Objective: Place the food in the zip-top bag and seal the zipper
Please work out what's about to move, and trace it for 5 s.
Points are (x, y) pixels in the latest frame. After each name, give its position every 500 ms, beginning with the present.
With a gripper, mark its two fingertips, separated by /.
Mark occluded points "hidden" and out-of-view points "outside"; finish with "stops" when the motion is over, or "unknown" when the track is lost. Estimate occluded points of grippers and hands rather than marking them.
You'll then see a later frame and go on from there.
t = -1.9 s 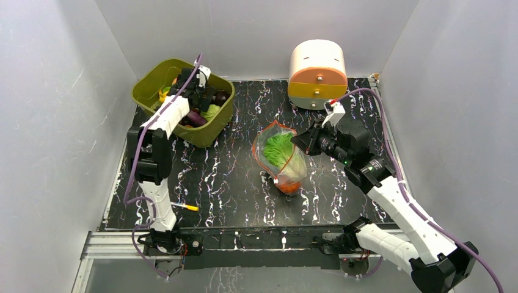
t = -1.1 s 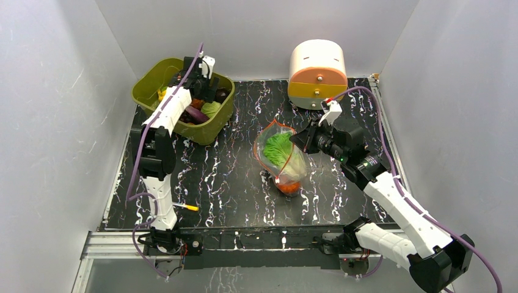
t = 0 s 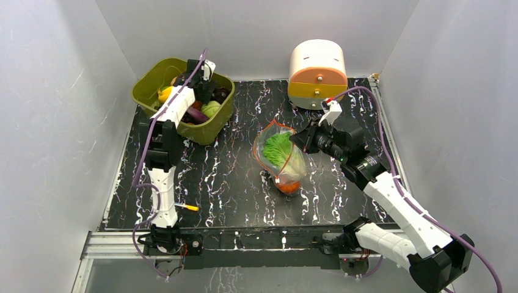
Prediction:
robot's left gripper: (188, 94)/(202, 99) (189, 95)/(202, 100) (187, 93)/(200, 97) (193, 89)/(198, 90) (174, 93)/(191, 92) (154, 95)/(170, 84) (161, 99)/(171, 89) (169, 99)/(175, 93) (175, 95)/(175, 95) (166, 80)/(166, 80) (161, 95)/(175, 80)

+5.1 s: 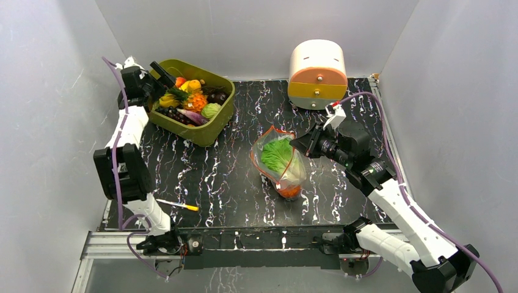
clear zip-top bag with red zipper: (279, 161) (281, 161) (282, 160) (282, 160) (280, 160) (269, 157) (261, 153) (260, 151) (259, 151) (259, 153) (259, 156)
green and white napa cabbage: (282, 161) (283, 160) (284, 159) (284, 159) (282, 159) (272, 155) (264, 151) stops
red-orange tomato: (289, 189) (289, 189) (290, 189) (290, 189) (287, 189) (276, 184) (267, 180) (268, 176) (271, 176) stops
toy pineapple: (188, 99) (188, 99) (187, 98) (183, 91) (184, 89) (211, 111) (233, 131) (246, 136) (251, 141) (254, 147) (256, 153)
robot's left gripper: (159, 92)/(173, 78) (165, 93)/(176, 80) (176, 90)/(177, 88) (172, 84)/(172, 84) (161, 66)/(161, 66) (177, 85)/(178, 84) (211, 99)/(212, 99) (228, 112)/(228, 112) (240, 115)/(240, 115) (244, 122)/(245, 122) (251, 130)/(252, 130)
robot's right gripper: (291, 142)/(291, 142) (290, 142)/(290, 142) (287, 141)/(287, 141) (287, 142)/(287, 142) (285, 143)/(285, 143) (277, 143)/(277, 143) (269, 133)/(269, 133) (267, 130)/(267, 130) (267, 130)/(267, 130) (265, 129)/(265, 129) (262, 130)/(262, 130)

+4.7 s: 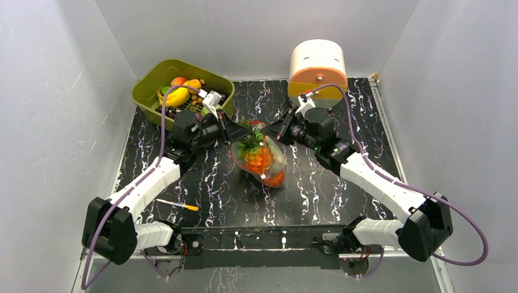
clear zip-top bag with red zipper: (259, 155) (260, 157) (262, 159) (265, 158) (264, 156) (262, 155) (257, 152) (250, 149) (256, 149) (266, 151) (271, 153)
green and white napa cabbage: (266, 153) (267, 154) (270, 155) (274, 152) (274, 151) (273, 149) (260, 147) (243, 145) (249, 147) (261, 149) (267, 152)
red-orange tomato: (274, 178) (274, 180) (277, 180) (283, 175) (282, 174) (280, 173) (262, 173) (239, 175) (247, 177) (260, 180) (265, 181)
toy pineapple: (256, 151) (257, 156) (257, 159) (259, 161) (258, 157) (256, 153) (255, 152) (254, 151) (260, 151) (269, 153) (273, 155)
robot's left gripper: (251, 130)/(251, 130) (254, 137)/(254, 137) (256, 139)/(257, 139) (252, 139)/(262, 141) (229, 138)/(242, 140) (229, 150)/(237, 151) (240, 150)/(240, 150) (248, 139)/(248, 139) (256, 138)/(256, 138) (260, 143)/(260, 143) (267, 144)/(267, 144)
robot's right gripper: (262, 130)/(262, 130) (261, 130)/(261, 130) (259, 133)/(259, 133) (261, 132)/(261, 132) (264, 130)/(264, 130) (264, 130)/(264, 130) (265, 131)/(265, 131) (271, 132)/(271, 132) (279, 129)/(279, 129) (287, 135)/(287, 135) (289, 134)/(294, 135)

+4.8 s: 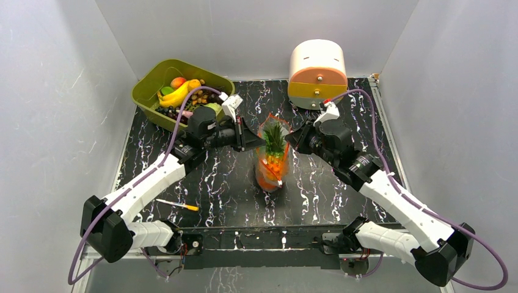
clear zip-top bag with red zipper: (273, 152) (268, 156) (263, 159) (255, 164) (266, 161) (271, 156) (275, 153) (279, 150) (284, 146) stops
green and white napa cabbage: (270, 151) (261, 154) (253, 157) (240, 162) (256, 159) (263, 155) (269, 152) (280, 150) (296, 142) (294, 143) (292, 144)
red-orange tomato: (268, 181) (259, 181) (250, 181) (237, 188) (254, 186) (259, 181) (264, 178) (279, 176) (298, 172) (294, 175) (290, 177)
toy pineapple: (274, 155) (271, 157) (267, 159) (266, 164) (274, 161) (275, 159) (276, 157) (278, 154) (282, 148) stops
robot's left gripper: (265, 142)/(265, 142) (268, 144)/(268, 144) (270, 143)/(270, 143) (275, 139)/(275, 139) (270, 140)/(270, 140) (270, 141)/(270, 141) (269, 141)/(269, 141) (268, 141)/(268, 141) (266, 128)/(266, 128) (270, 133)/(270, 133) (272, 133)/(272, 133)
robot's right gripper: (286, 136)/(287, 136) (290, 131)/(295, 131) (268, 145)/(271, 146) (268, 146)/(270, 146) (282, 145)/(291, 145) (294, 150)/(301, 150) (300, 141)/(304, 142) (295, 140)/(295, 140) (299, 123)/(299, 123) (302, 126)/(302, 126) (305, 128)/(305, 128)

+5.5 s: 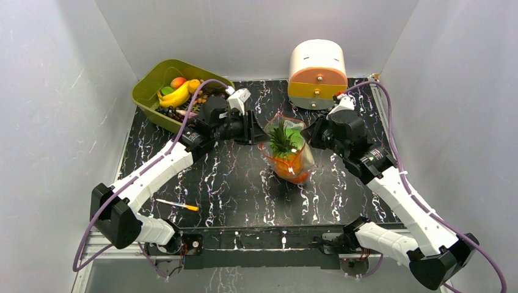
red-orange tomato: (297, 174) (306, 180) (303, 180) (301, 180) (302, 178) (303, 176) (303, 176) (303, 176) (302, 176) (300, 175) (297, 174)
small round yellow fruit: (193, 86) (193, 86) hidden (193, 86) (193, 86) (193, 86) (193, 86) (193, 86) (192, 85) (210, 96) (231, 107)
robot's left gripper: (265, 138)/(270, 138) (243, 123)/(259, 124) (205, 102)/(220, 101) (181, 91)/(191, 89) (180, 86)/(194, 84) (185, 79)/(197, 78) (189, 85)/(200, 84) (192, 86)/(200, 85) (189, 82)/(198, 80) (196, 96)/(204, 94) (225, 107)/(230, 106)

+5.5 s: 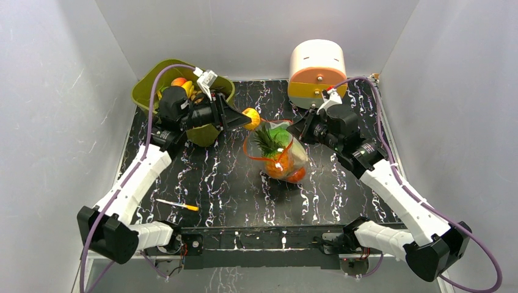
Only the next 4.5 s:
clear zip-top bag with red zipper: (278, 151) (273, 151) (273, 152) (272, 154) (266, 160) (279, 153) (275, 159) (271, 166) (275, 165) (280, 164)
green and white napa cabbage: (289, 146) (285, 147) (285, 146) (285, 148) (278, 157) (293, 147) (287, 156) (281, 165) (286, 163) (292, 160)
red-orange tomato: (295, 173) (291, 172) (293, 168) (294, 167) (283, 185) (303, 169) (292, 182) (281, 194) (289, 190) (298, 186)
toy pineapple: (274, 156) (271, 158) (272, 159) (271, 161) (264, 167) (277, 161) (272, 165) (266, 168) (269, 168) (273, 167)
small round yellow fruit: (251, 119) (260, 132) (268, 142) (272, 148) (272, 149) (281, 146) (280, 149) stops
robot's left gripper: (245, 116)/(250, 118) (255, 128)/(259, 132) (268, 141)/(274, 145) (270, 143)/(277, 147) (260, 134)/(272, 141) (266, 138)/(270, 141) (275, 149)/(278, 150) (254, 129)/(274, 137) (213, 113)/(235, 115) (188, 105)/(205, 104)
robot's right gripper: (288, 128)/(288, 128) (282, 128)/(282, 128) (277, 128)/(277, 128) (274, 135)/(274, 135) (277, 135)/(277, 135) (283, 131)/(283, 131) (282, 136)/(282, 136) (288, 141)/(288, 141) stops

